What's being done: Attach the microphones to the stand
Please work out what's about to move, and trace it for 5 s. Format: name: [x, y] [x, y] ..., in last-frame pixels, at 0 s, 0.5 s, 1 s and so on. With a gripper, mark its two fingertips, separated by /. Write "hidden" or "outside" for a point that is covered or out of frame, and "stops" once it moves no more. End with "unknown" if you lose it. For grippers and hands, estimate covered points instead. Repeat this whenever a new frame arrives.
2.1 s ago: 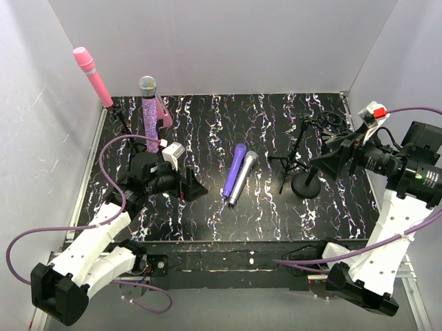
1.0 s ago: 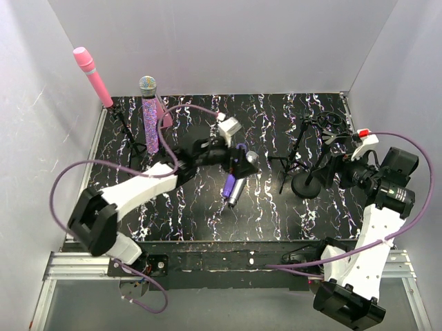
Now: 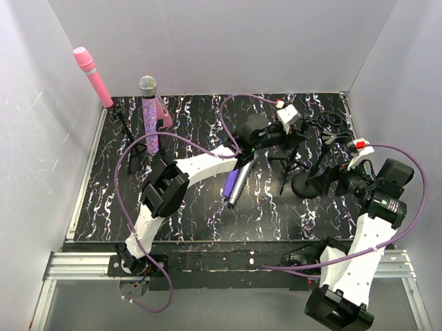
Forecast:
black tripod stand with shock mount: [305, 146] [305, 131] [253, 146] [211, 160] [206, 172] [202, 183] [202, 183] [203, 182] [205, 181] [206, 175] [205, 164]
robot's left gripper: [305, 136]/[306, 138] [304, 120]/[305, 121] [260, 97]/[261, 98] [202, 158]/[204, 159] [199, 172]/[200, 173] [198, 173]/[200, 175] [199, 173]/[200, 174] [199, 172]/[201, 173] [202, 169]/[203, 170] [207, 162]/[208, 163] [203, 147]/[204, 148]
robot's right gripper: [309, 178]/[328, 172] [307, 179]/[327, 171] [305, 181]/[323, 171] [301, 187]/[315, 176] stops

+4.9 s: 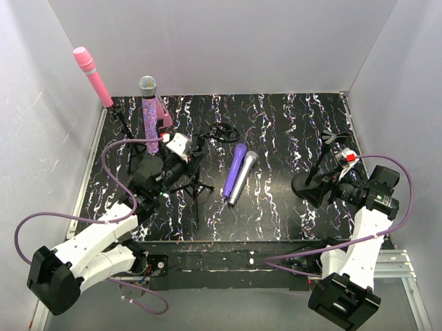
black tripod stand with shock mount: [205, 164] [202, 161] [199, 170] [200, 173] stops
silver microphone: [242, 178] [242, 178] [242, 178] [242, 178] [242, 178] [242, 178] [242, 178] [242, 178] [244, 178] [253, 176] [260, 174]
robot's left gripper: [203, 150]/[204, 151] [199, 149]/[200, 150] [192, 159]/[194, 160] [189, 163]/[196, 167] [178, 163]/[198, 172] [167, 171]/[188, 180] [161, 179]/[183, 185] [151, 183]/[174, 186] [148, 184]/[171, 187] stops
robot's right gripper: [298, 189]/[312, 178] [298, 189]/[312, 177] [298, 189]/[312, 177] [298, 189]/[312, 177] [298, 189]/[312, 177] [296, 192]/[308, 179] [267, 202]/[272, 186] [240, 180]/[258, 176] [241, 175]/[260, 174] [251, 176]/[270, 173] [255, 180]/[269, 177]

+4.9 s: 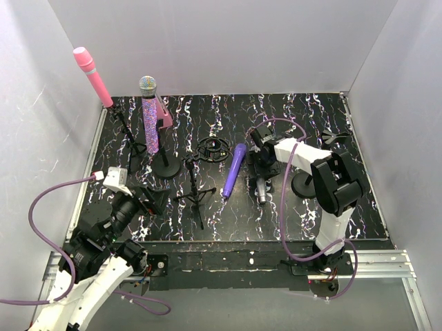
silver microphone: [259, 174] [263, 172] [267, 148] [267, 149] [270, 147] [270, 149] [269, 152] [269, 152] [272, 147] [274, 141] [271, 142]
robot's left gripper: [147, 185]/[169, 188] [147, 186]/[169, 189] [145, 166]/[165, 171] [155, 143]/[174, 152] [187, 121]/[203, 130] [199, 112]/[212, 123] [205, 111]/[217, 122] [216, 103]/[227, 112] [247, 110]/[260, 121] [263, 122]/[278, 132] [279, 127]/[284, 129]
robot's right gripper: [254, 180]/[269, 177] [261, 177]/[269, 176] [263, 154]/[271, 152] [263, 162]/[269, 156] [269, 158]/[271, 150] [267, 163]/[269, 155] [267, 166]/[268, 158] [267, 167]/[268, 159] [270, 159]/[270, 152] [270, 152]/[270, 146] [270, 154]/[268, 148]

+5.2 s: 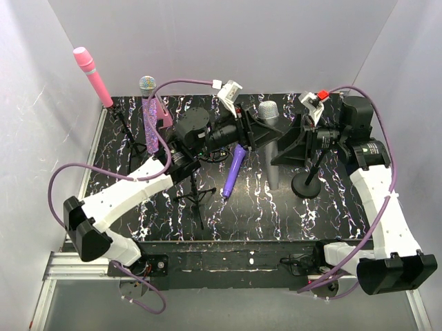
silver microphone: [270, 143] [208, 117] [221, 109] [215, 118] [210, 130] [211, 147] [213, 155] stops
robot's left gripper: [275, 128]/[281, 131] [214, 102]/[221, 107] [222, 94]/[232, 99] [212, 99]/[222, 103] [211, 122]/[220, 126] [203, 127]/[220, 133] [194, 125]/[220, 135] [187, 124]/[214, 135] [176, 129]/[202, 140] [170, 133]/[196, 146] [165, 139]/[191, 152]
robot's right gripper: [270, 160]/[268, 148] [273, 190]/[276, 170] [273, 204]/[277, 184] [274, 206]/[277, 185] [274, 207]/[277, 187] [274, 209]/[278, 189] stops

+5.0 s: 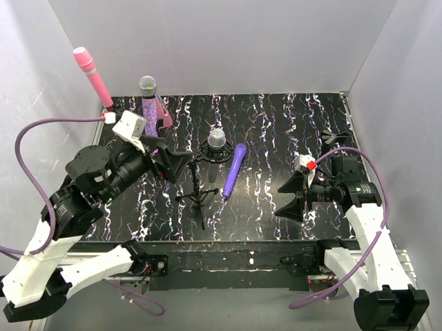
purple microphone: [234, 170] [234, 170] [234, 170] [234, 170] [234, 170] [234, 170] [244, 174] [258, 179] [256, 173] [261, 158] [272, 149]
robot's left gripper: [165, 139]/[191, 152] [145, 159]/[170, 170] [145, 174]/[169, 184] [143, 183]/[168, 191] [143, 186]/[167, 193] [141, 187]/[165, 193] [142, 187]/[166, 194] [145, 186]/[168, 195] [149, 186]/[172, 195] [150, 186]/[173, 195] [166, 182]/[184, 193]
robot's right gripper: [275, 212]/[277, 191] [276, 216]/[277, 195] [264, 213]/[265, 195] [244, 180]/[257, 175] [235, 165]/[254, 167] [232, 168]/[250, 168] [242, 173]/[251, 171] [254, 181]/[262, 179] [250, 175]/[257, 171] [254, 155]/[260, 150] [267, 153]/[271, 147]

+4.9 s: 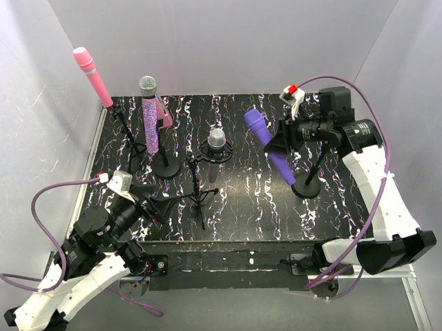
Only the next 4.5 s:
purple microphone: [269, 146] [280, 159] [282, 169] [282, 169] [282, 168] [282, 168] [283, 169] [270, 172] [246, 193] [235, 202]
robot's left gripper: [159, 185]/[179, 195] [197, 169]/[212, 181] [222, 159]/[233, 174] [244, 160]/[256, 175] [256, 153]/[271, 168] [269, 146]/[285, 159] [285, 153]/[291, 158] [276, 156]/[282, 163] [252, 181]/[255, 192] [242, 191]/[245, 202]
robot's right gripper: [264, 148]/[269, 143] [275, 164]/[278, 157] [280, 175]/[281, 166] [280, 176]/[281, 167] [280, 175]/[280, 166] [280, 174]/[279, 165] [279, 175]/[279, 166] [282, 181]/[288, 161] [310, 162]/[331, 157] [328, 140]/[346, 153]

